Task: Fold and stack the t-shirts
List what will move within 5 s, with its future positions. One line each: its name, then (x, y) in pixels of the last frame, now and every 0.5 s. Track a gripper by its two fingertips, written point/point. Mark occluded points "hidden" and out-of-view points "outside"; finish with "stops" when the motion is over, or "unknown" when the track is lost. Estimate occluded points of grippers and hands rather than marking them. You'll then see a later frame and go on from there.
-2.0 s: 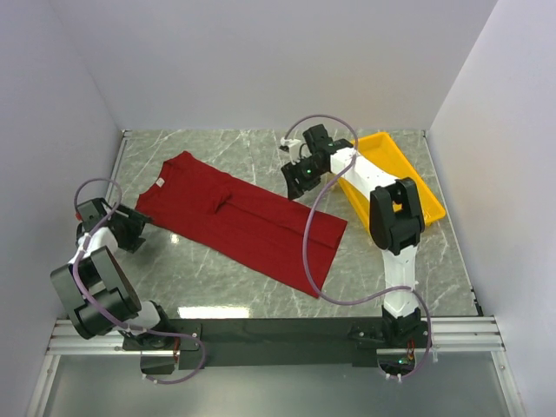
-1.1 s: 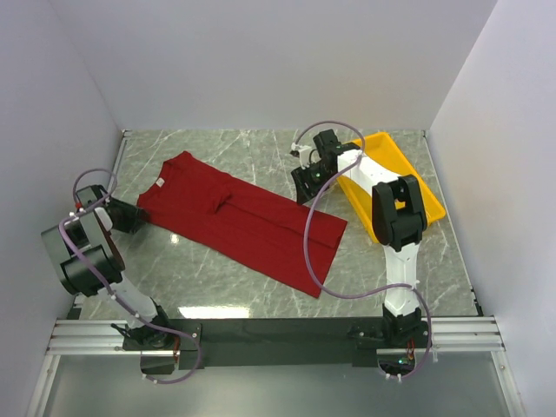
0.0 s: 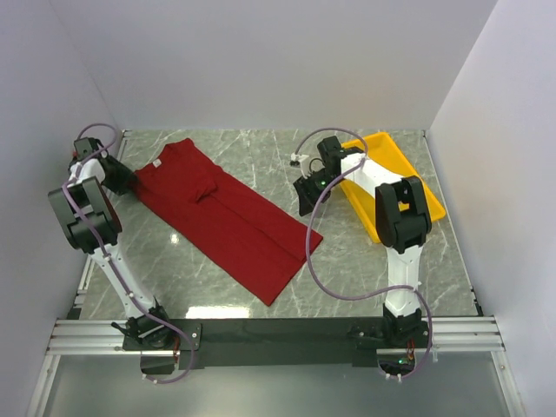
red t-shirt: (223, 217) (223, 217) (223, 217) (223, 217) (231, 219) (247, 225) (252, 228) stops
robot's left gripper: (130, 189)/(137, 180) (103, 176)/(119, 159) (112, 203)/(127, 182) (128, 212)/(140, 191) (132, 215)/(144, 195) (146, 215)/(158, 195) (178, 175)/(191, 159) (194, 159)/(206, 148) (154, 164)/(171, 151) (145, 183)/(162, 168) (148, 192)/(165, 176)
robot's right gripper: (301, 214)/(308, 208) (292, 200)/(299, 193) (288, 219)/(296, 213) (289, 222)/(290, 221) (295, 224)/(295, 224) (316, 231)/(316, 231) (319, 236)/(324, 236) (310, 196)/(319, 192) (267, 176)/(278, 176) (261, 183)/(271, 184) (256, 188)/(265, 188)

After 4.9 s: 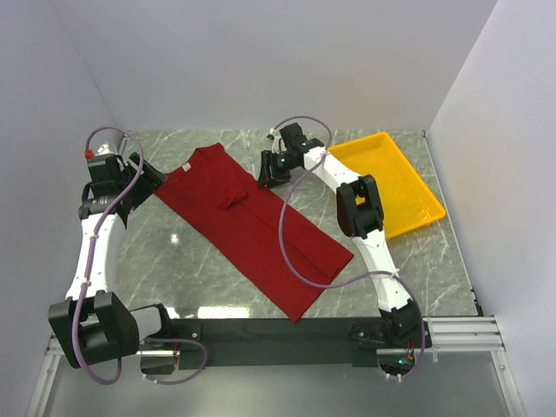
red t-shirt: (252, 228) (252, 228) (261, 222) (268, 215) (268, 215) (268, 215) (265, 213) (255, 211) (245, 208) stops
robot's left gripper: (149, 192)/(165, 176) (148, 192)/(164, 176) (150, 195)/(166, 180) (160, 200)/(174, 185) (186, 200)/(193, 189) (188, 180)/(190, 176) (177, 177)/(177, 177) (158, 171)/(160, 169) (146, 176)/(165, 160) (206, 233)/(223, 217) (237, 294)/(250, 273)
robot's right gripper: (257, 187)/(266, 188) (262, 189)/(262, 189) (272, 179)/(272, 179) (281, 169)/(292, 171) (293, 176)/(305, 174) (302, 181)/(314, 178) (305, 182)/(317, 179) (308, 186)/(319, 181) (326, 222)/(324, 203) (336, 247)/(328, 227) (338, 250)/(330, 229)

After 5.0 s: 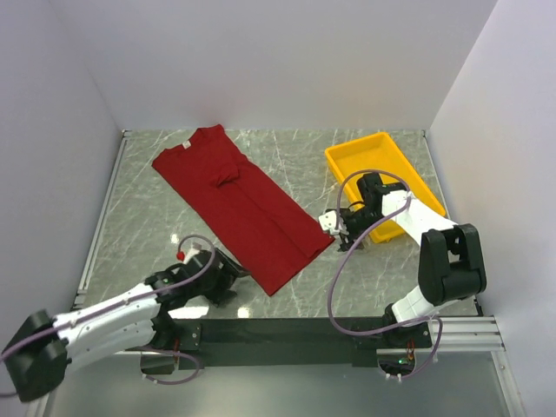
red t-shirt: (242, 208) (242, 208) (242, 208) (242, 207) (242, 207) (242, 207) (240, 206) (239, 205) (232, 195) (228, 192) (225, 189)
robot's left gripper: (236, 292)/(249, 272) (265, 303)/(277, 286) (265, 296)/(272, 285) (271, 282)/(271, 282) (269, 283)/(269, 283) (269, 283)/(269, 283) (269, 283)/(269, 283) (270, 279)/(270, 279) (253, 259)/(253, 259) (238, 238)/(238, 238) (223, 226)/(223, 226)
robot's right gripper: (338, 250)/(330, 230) (337, 252)/(330, 232) (335, 254)/(329, 233) (337, 256)/(331, 234) (335, 255)/(326, 238) (332, 251)/(325, 239) (325, 241)/(325, 241) (325, 242)/(325, 242) (309, 212)/(309, 212) (289, 195)/(289, 195) (274, 185)/(274, 185)

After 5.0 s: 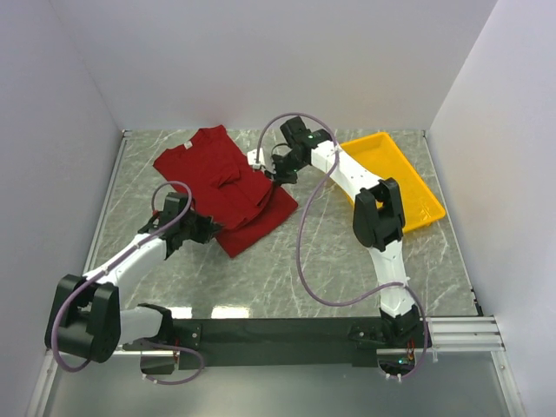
robot's left gripper: (223, 226)/(223, 226) (217, 222)/(217, 222) (217, 217)/(217, 217) (210, 209)/(210, 209) (207, 207)/(207, 207) (203, 206)/(204, 203) (183, 194)/(189, 177) (180, 195)/(192, 182) (206, 257)/(216, 242) (215, 247)/(222, 232) (221, 239)/(222, 237)
robot's right gripper: (274, 185)/(274, 185) (265, 177)/(265, 177) (263, 177)/(263, 177) (258, 166)/(258, 166) (255, 166)/(255, 166) (250, 164)/(251, 161) (245, 163)/(249, 151) (266, 187)/(267, 176) (291, 215)/(287, 201) (288, 209)/(284, 196) (289, 209)/(284, 195)

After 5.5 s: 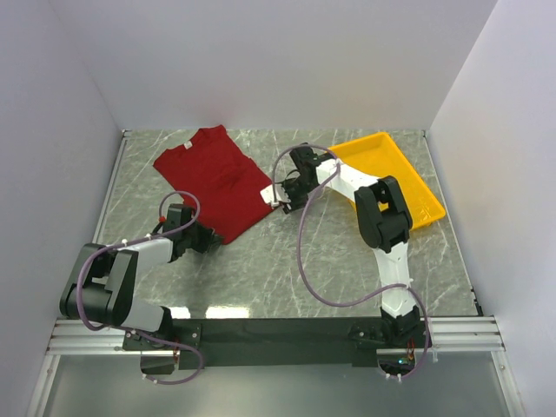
red t-shirt: (220, 184) (219, 185) (227, 194) (241, 207) (244, 207) (242, 201) (242, 197) stops
robot's left gripper: (223, 237)/(223, 237) (224, 238)/(224, 238) (237, 257)/(237, 257) (241, 274)/(241, 274) (217, 233)/(217, 233) (208, 207)/(208, 207) (212, 196)/(212, 196) (206, 194)/(206, 194) (203, 188)/(203, 188) stops
robot's right gripper: (287, 211)/(281, 199) (282, 201)/(281, 198) (300, 222)/(300, 222) (312, 232)/(312, 232) (294, 202)/(294, 202) (281, 179)/(281, 179) (279, 171)/(279, 171) (274, 168)/(274, 168) (271, 161)/(271, 161) (269, 160)/(269, 160) (265, 162)/(265, 162)

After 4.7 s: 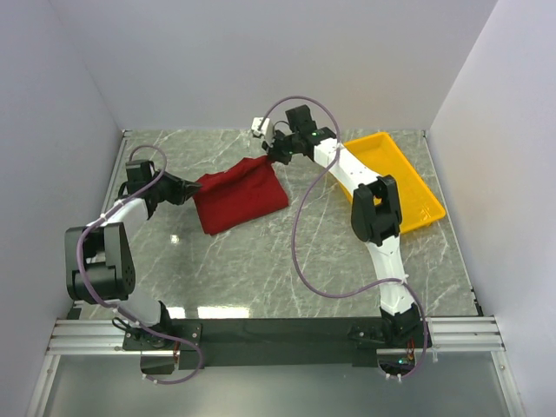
red t-shirt: (241, 195) (240, 195) (239, 195) (238, 195) (238, 195) (238, 195) (238, 195) (238, 195) (234, 195) (224, 195) (181, 203)
robot's left gripper: (201, 185)/(201, 185) (199, 188)/(199, 188) (196, 186)/(198, 179) (186, 182)/(190, 169) (188, 230)/(195, 219) (200, 239)/(206, 229) (197, 230)/(204, 220) (201, 235)/(208, 225) (215, 224)/(217, 221) (189, 215)/(189, 215) (137, 221)/(137, 221)
robot's right gripper: (267, 159)/(267, 159) (265, 162)/(265, 162) (260, 161)/(263, 154) (260, 162)/(266, 149) (283, 180)/(289, 173) (282, 194)/(288, 191) (280, 192)/(284, 191) (278, 199)/(286, 199) (278, 201)/(285, 201) (286, 197)/(293, 196) (292, 204)/(299, 202)

